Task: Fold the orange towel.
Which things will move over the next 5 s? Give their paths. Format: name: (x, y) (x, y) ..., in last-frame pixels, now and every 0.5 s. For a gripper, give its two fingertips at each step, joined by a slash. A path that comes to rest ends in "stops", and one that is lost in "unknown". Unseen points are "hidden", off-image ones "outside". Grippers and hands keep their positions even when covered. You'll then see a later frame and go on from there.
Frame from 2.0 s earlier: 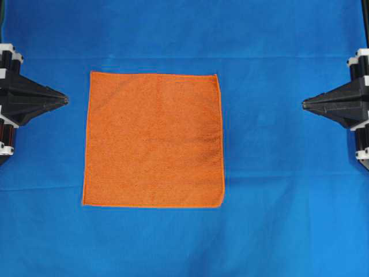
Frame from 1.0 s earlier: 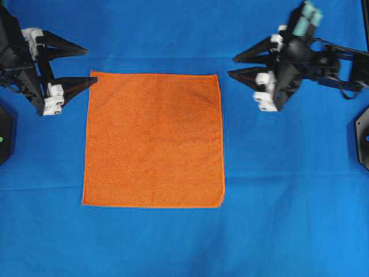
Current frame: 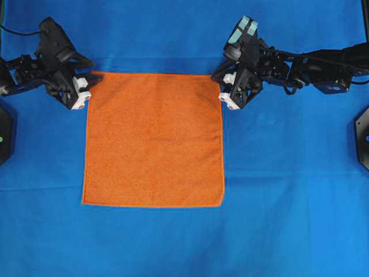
orange towel: (154, 140) (154, 141) (154, 142) (154, 148) (152, 164) (152, 169) stops
robot's left gripper: (94, 63)/(104, 79) (100, 75)/(101, 77) (100, 69)/(101, 72) (97, 101)/(98, 104) (87, 159)/(87, 161) (87, 191)/(86, 194) (90, 192)/(89, 197) (90, 177)/(83, 210) (92, 129)/(90, 162) (93, 121)/(96, 148) (92, 130)/(94, 141)
robot's right gripper: (209, 83)/(218, 68) (211, 80)/(215, 72) (209, 74)/(214, 66) (208, 103)/(211, 93) (215, 163)/(216, 153) (218, 194)/(218, 183) (217, 199)/(218, 188) (215, 215)/(215, 181) (210, 162)/(216, 131) (212, 152)/(220, 124) (214, 150)/(218, 136)

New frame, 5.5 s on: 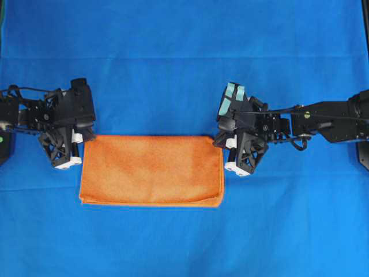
orange towel: (152, 170) (152, 160) (150, 148) (171, 126) (190, 111) (195, 112) (229, 117) (241, 117) (229, 116) (218, 115) (211, 115)
robot's left gripper: (93, 136)/(93, 138) (94, 130)/(94, 133) (86, 130)/(86, 133) (108, 157)/(107, 160) (174, 175)/(174, 178) (198, 177)/(197, 181) (250, 185)/(249, 189) (251, 183)/(250, 187) (200, 174)/(199, 177) (197, 174)/(196, 177) (196, 162)/(193, 187)
robot's right gripper: (213, 149)/(215, 139) (211, 142)/(213, 131) (212, 138)/(215, 126) (212, 86)/(217, 76) (206, 42)/(212, 32) (196, 34)/(202, 25) (232, 36)/(238, 26) (229, 40)/(235, 30) (196, 43)/(201, 34) (198, 49)/(203, 40) (193, 58)/(207, 31)

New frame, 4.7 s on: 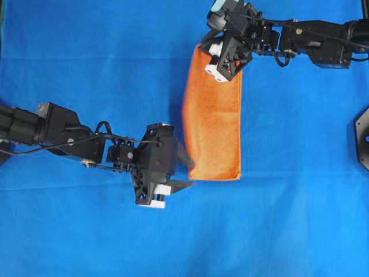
orange towel: (213, 115) (210, 115) (207, 114) (207, 114) (207, 114) (207, 114) (207, 114) (206, 110) (206, 108) (206, 103) (207, 101)
robot's left gripper: (197, 166)/(195, 184) (189, 157)/(185, 183) (153, 109)/(152, 137) (124, 75)/(126, 103) (137, 69)/(141, 97) (171, 21)/(185, 52) (178, 30)/(192, 56) (183, 44)/(184, 47) (184, 43)/(185, 46) (185, 36)/(186, 39) (187, 27)/(188, 31)
robot's right gripper: (195, 53)/(204, 36) (200, 57)/(213, 29) (235, 68)/(247, 36) (261, 88)/(270, 54) (255, 78)/(265, 45) (237, 48)/(254, 23) (230, 63)/(246, 41) (232, 64)/(237, 56) (232, 59)/(237, 52) (234, 46)/(240, 39) (238, 43)/(243, 35)

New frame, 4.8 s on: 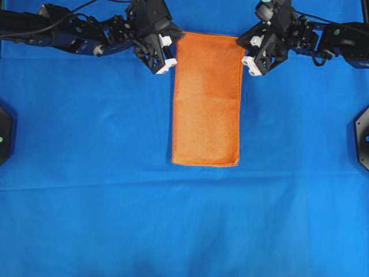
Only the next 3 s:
orange towel: (207, 100) (208, 102) (206, 124) (206, 131) stops
robot's left gripper: (185, 31)/(187, 34) (188, 41)/(189, 44) (178, 107)/(178, 110) (176, 145)/(175, 149) (177, 144)/(177, 153) (172, 130)/(169, 160) (134, 116)/(130, 149)
robot's right gripper: (235, 44)/(241, 37) (238, 56)/(243, 47) (236, 113)/(239, 103) (234, 150)/(236, 140) (233, 152)/(235, 142) (232, 158)/(237, 129) (263, 143)/(264, 107)

